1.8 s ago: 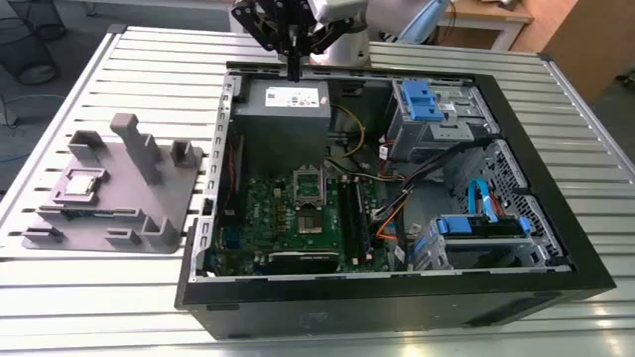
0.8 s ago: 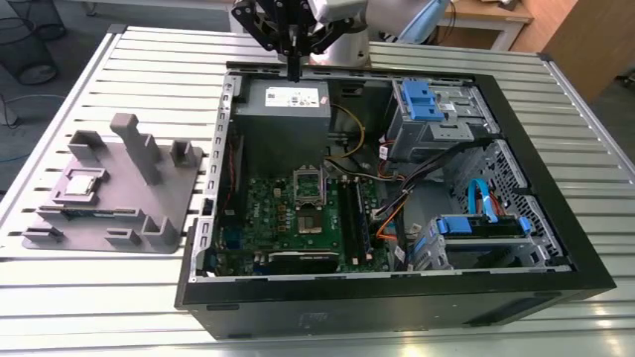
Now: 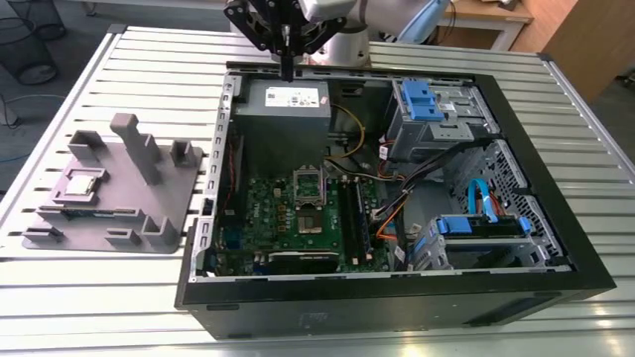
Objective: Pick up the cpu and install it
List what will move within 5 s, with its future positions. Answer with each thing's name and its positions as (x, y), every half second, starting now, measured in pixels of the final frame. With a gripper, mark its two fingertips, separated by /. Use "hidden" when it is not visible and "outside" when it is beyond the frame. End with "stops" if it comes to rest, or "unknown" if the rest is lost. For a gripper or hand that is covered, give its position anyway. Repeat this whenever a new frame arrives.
gripper: (289, 82)/(288, 82) (280, 82)/(280, 82) (270, 82)/(269, 82) (258, 82)/(258, 82) (245, 82)/(245, 82) (230, 82)/(230, 82) (217, 83)/(216, 83) (203, 83)/(203, 83) (189, 84)/(188, 84) (172, 84)/(171, 84) (154, 85)/(153, 85)

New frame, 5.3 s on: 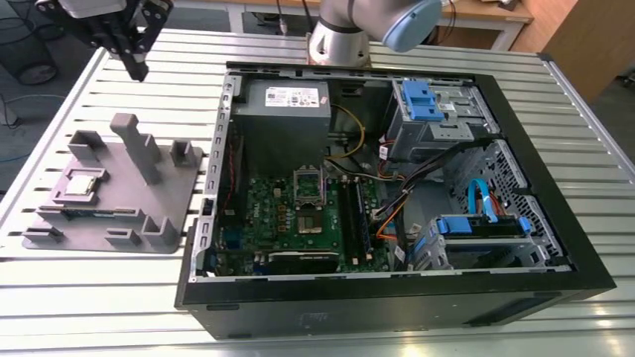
gripper: (143, 85)/(142, 85) (126, 86)/(125, 86) (110, 87)/(110, 87) (97, 87)/(96, 87) (84, 88)/(84, 88) (72, 89)/(72, 89) (63, 89)/(62, 89) (61, 89)/(61, 89) stops

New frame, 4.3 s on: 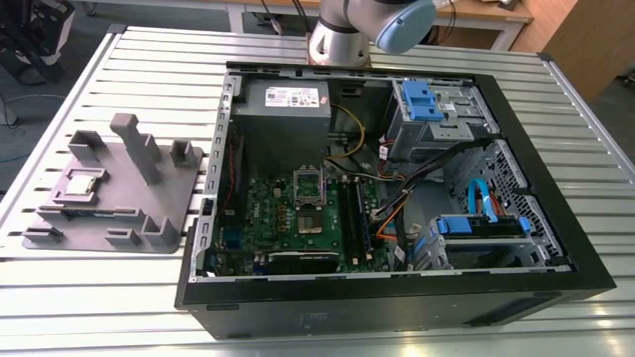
gripper: (61, 90)/(60, 90) (60, 93)/(60, 93) (60, 94)/(60, 94) (60, 96)/(60, 96) (60, 99)/(60, 99) (60, 102)/(60, 102) (60, 104)/(60, 104) (60, 107)/(60, 107) (61, 110)/(60, 110) (62, 114)/(61, 114) (62, 117)/(61, 117)

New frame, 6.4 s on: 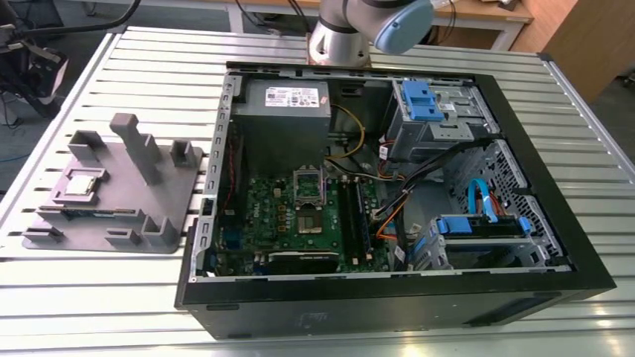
gripper: (58, 126)/(57, 126) (58, 130)/(57, 130) (58, 134)/(57, 134) (58, 136)/(58, 136) (58, 137)/(58, 137) (58, 137)/(58, 137) (58, 138)/(58, 138) (58, 141)/(57, 141) stops

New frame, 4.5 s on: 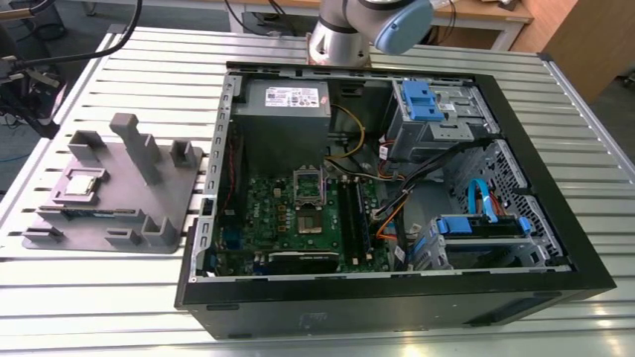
gripper: (57, 145)/(57, 145) (54, 145)/(54, 145) (54, 145)/(53, 145) (55, 147)/(55, 147) (57, 150)/(56, 150) (57, 153)/(57, 153) (59, 157)/(58, 157) (61, 160)/(61, 160) stops

